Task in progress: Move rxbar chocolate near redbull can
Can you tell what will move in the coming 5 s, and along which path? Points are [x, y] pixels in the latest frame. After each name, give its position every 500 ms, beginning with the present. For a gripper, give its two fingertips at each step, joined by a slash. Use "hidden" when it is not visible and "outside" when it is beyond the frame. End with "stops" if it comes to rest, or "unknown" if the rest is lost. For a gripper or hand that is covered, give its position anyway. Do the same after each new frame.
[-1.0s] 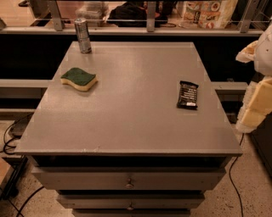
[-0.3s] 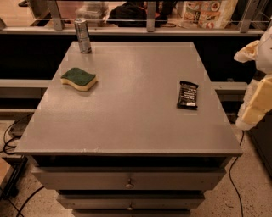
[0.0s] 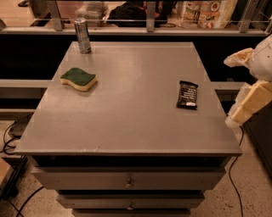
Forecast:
black rxbar chocolate bar: [188, 95] [188, 95] [188, 95] [188, 95] [188, 95] [188, 95] [187, 97] [187, 99] [187, 100] [183, 81] [180, 62]
robot gripper: [230, 123]/[226, 62] [220, 120]/[218, 61] [206, 117]/[208, 63] [190, 114]/[195, 66] [182, 115]/[190, 73] [183, 116]/[189, 78] [183, 113]/[186, 83] [182, 110]/[185, 85] [182, 109]/[184, 87] [179, 92]/[180, 67] [176, 75]/[176, 46]

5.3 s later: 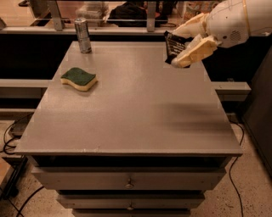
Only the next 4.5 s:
black rxbar chocolate bar: [177, 50] [172, 56] [159, 56] [142, 54] [125, 51] [123, 49] [116, 46] [107, 42] [101, 43] [96, 44]
robot gripper: [174, 64]/[173, 33] [168, 68]/[169, 40] [154, 67]/[158, 42] [136, 63]/[142, 41] [119, 59]/[127, 40] [117, 57]/[125, 38] [110, 54]/[119, 35] [101, 50]/[109, 32] [94, 49]/[104, 33] [90, 50]/[100, 35]

